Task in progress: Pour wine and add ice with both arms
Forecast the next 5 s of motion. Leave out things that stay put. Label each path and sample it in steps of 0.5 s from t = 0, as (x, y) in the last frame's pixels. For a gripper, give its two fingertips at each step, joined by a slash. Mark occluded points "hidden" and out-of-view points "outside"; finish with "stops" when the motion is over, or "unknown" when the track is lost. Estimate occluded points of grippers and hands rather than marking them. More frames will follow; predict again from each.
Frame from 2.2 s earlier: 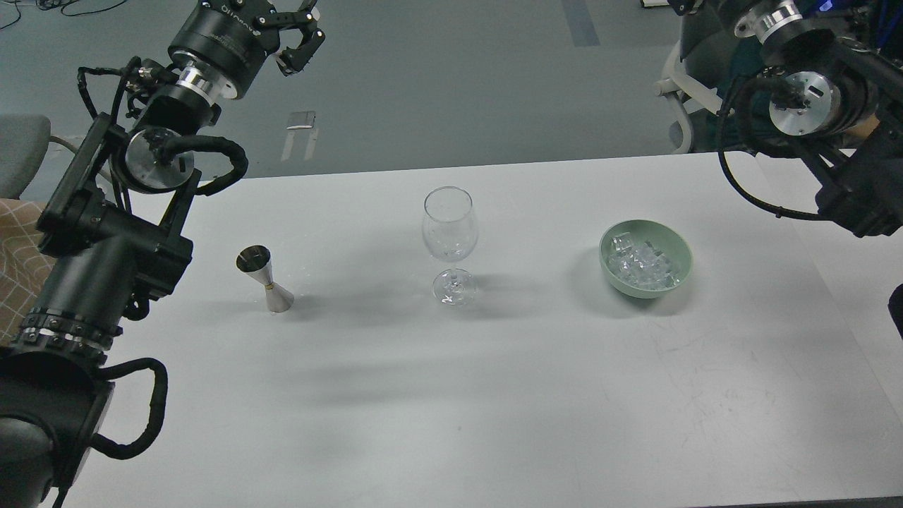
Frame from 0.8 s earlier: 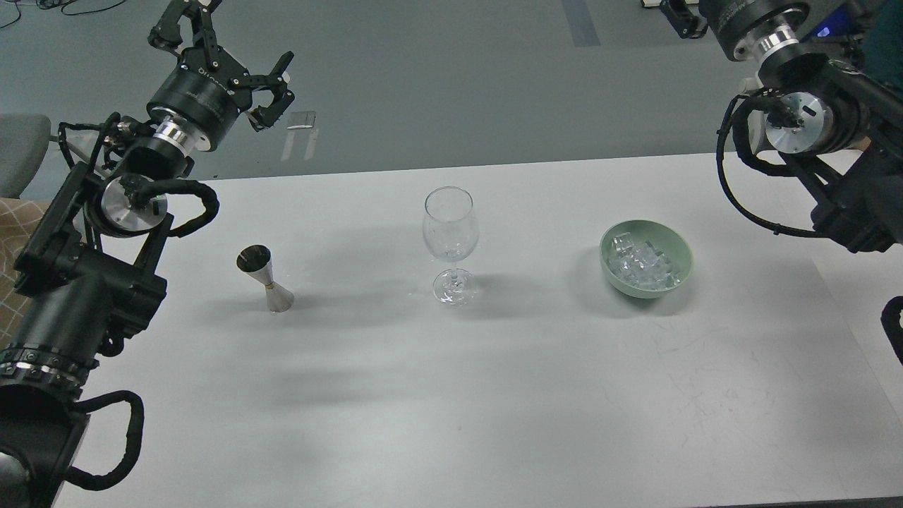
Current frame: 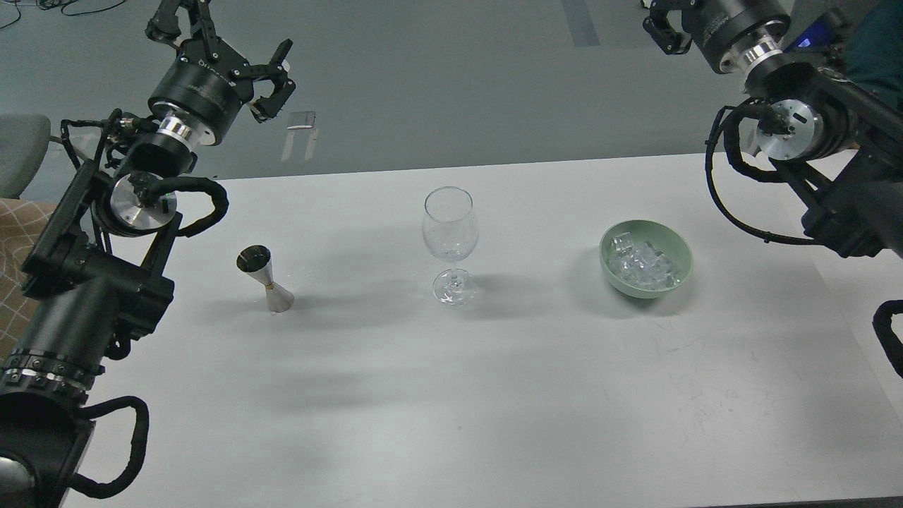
steel jigger: (267, 279) (267, 279) (267, 279) (267, 279) (267, 279) (267, 279) (267, 279) (267, 279) (266, 279) (264, 275) (260, 257)
robot's left gripper: outside/(283, 40) (226, 11)/(289, 66) (125, 132)/(202, 175) (142, 267)/(216, 295) (192, 293)/(257, 315) (203, 277)/(265, 295) (221, 274)/(279, 291) (240, 264)/(293, 282) (253, 260)/(286, 271) (265, 257)/(280, 262) (265, 249)/(272, 251)
robot's right gripper: outside outside outside outside outside outside outside outside outside/(676, 1) stops

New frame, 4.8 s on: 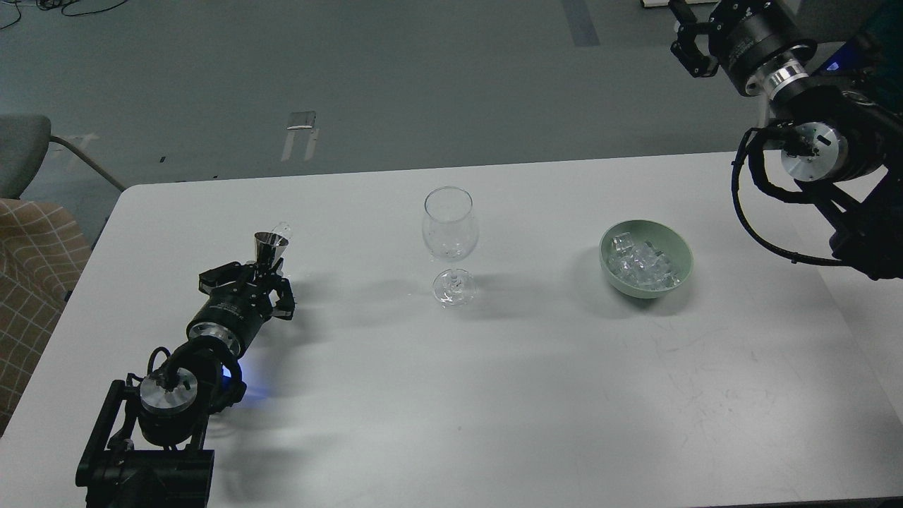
steel jigger: (264, 267) (254, 240) (285, 185) (349, 169) (384, 180) (387, 182) (398, 190) (394, 188) (390, 182) (385, 177) (384, 175)
robot's left gripper: (266, 256)/(277, 259) (258, 225)/(262, 226) (297, 173)/(299, 175) (356, 161)/(359, 163) (389, 169)/(392, 172) (387, 169)/(390, 172) (406, 178)/(408, 180) (400, 174)/(402, 177) (395, 170)/(397, 173) (390, 160)/(392, 162) (390, 158)/(391, 161)
robot's right gripper: outside/(677, 2) outside/(676, 2) outside/(671, 6) outside/(670, 20) outside/(669, 22) outside/(667, 28) stops

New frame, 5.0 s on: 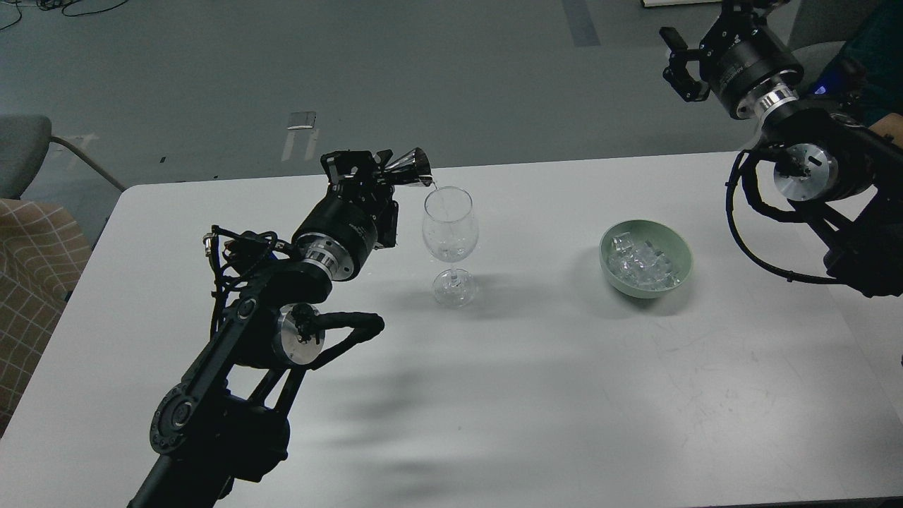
steel jigger: (384, 175) (379, 173) (396, 178) (391, 173) (392, 171) (307, 147) (263, 234) (264, 284) (267, 284) (266, 289) (263, 294)
robot's left gripper: (389, 157)/(391, 160) (386, 153)/(388, 156) (403, 156)/(404, 159) (398, 150)/(399, 154) (402, 147)/(402, 150) (315, 131)/(322, 138) (262, 228)/(277, 234) (258, 261)/(279, 270) (256, 262)/(281, 273) (253, 264)/(284, 277) (245, 264)/(288, 282)

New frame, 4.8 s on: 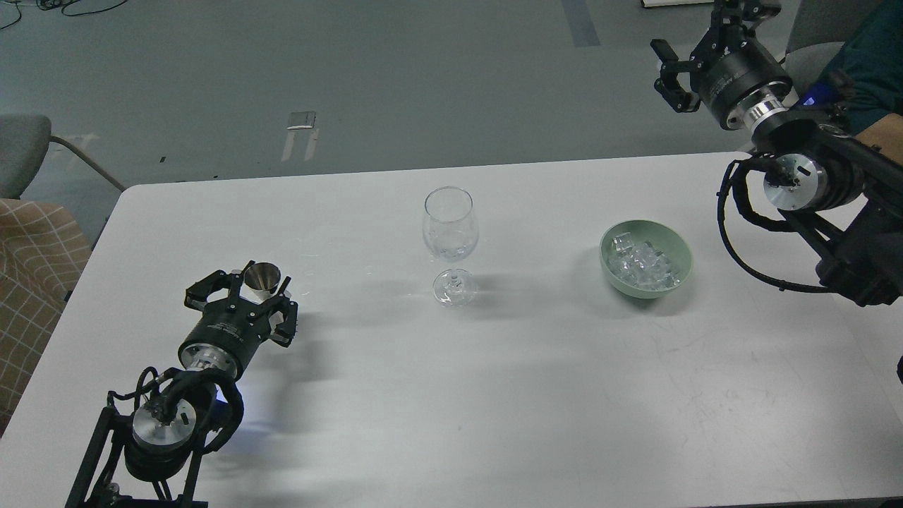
robot's left gripper: (250, 264)/(285, 279) (235, 264)/(290, 287) (214, 277)/(273, 299) (178, 311)/(240, 335) (43, 212)/(123, 244) (34, 67)/(126, 112) outside/(165, 60) outside/(167, 48) stops
robot's right gripper: outside/(659, 43) outside/(659, 44) outside/(659, 45) outside/(662, 41) (686, 21)/(680, 78) (667, 181)/(709, 172) (658, 252)/(701, 233) (646, 253)/(667, 242) (635, 256)/(655, 245) (633, 263)/(653, 251) (638, 267)/(658, 254)

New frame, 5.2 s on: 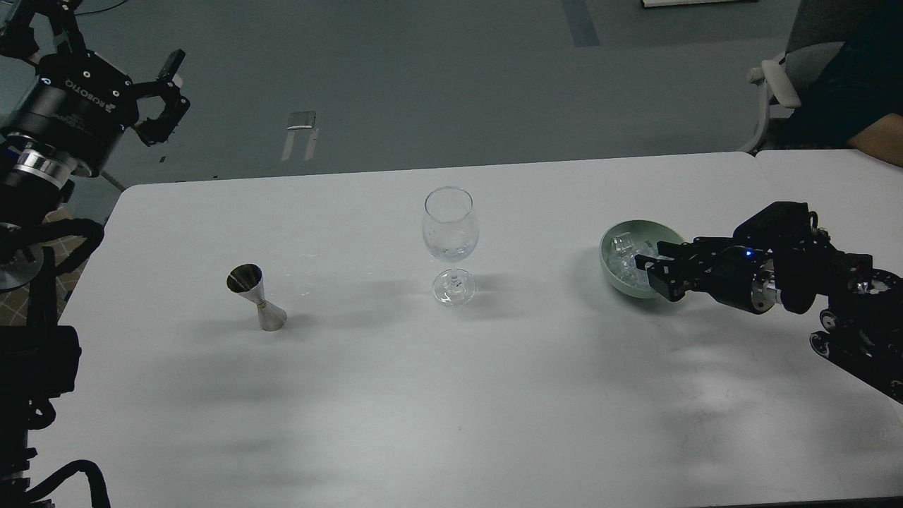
clear ice cube: (642, 254) (642, 254) (642, 250) (635, 148) (554, 128) (468, 140) (442, 140) (462, 173) (448, 186) (443, 186) (450, 250)
robot's right gripper: (638, 266)/(659, 254) (630, 267)/(646, 258) (642, 257)/(642, 257) (629, 155)/(629, 155) (522, 132)/(522, 132) (471, 152)/(471, 152) (450, 154)/(450, 154) (474, 184)/(474, 184) (457, 195)/(457, 195) (443, 203)/(456, 183) (439, 203)/(454, 180)

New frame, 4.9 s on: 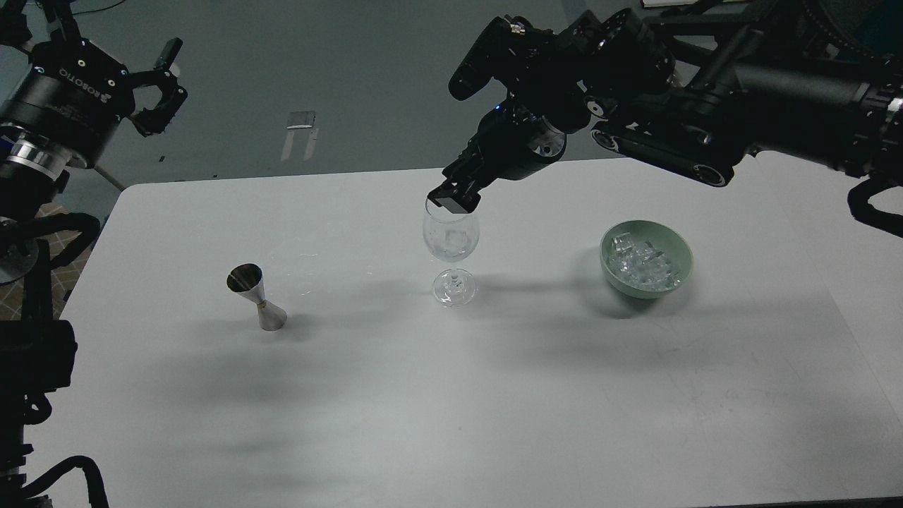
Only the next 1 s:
robot's right gripper: (440, 203)/(454, 180) (415, 141)/(455, 99) outside

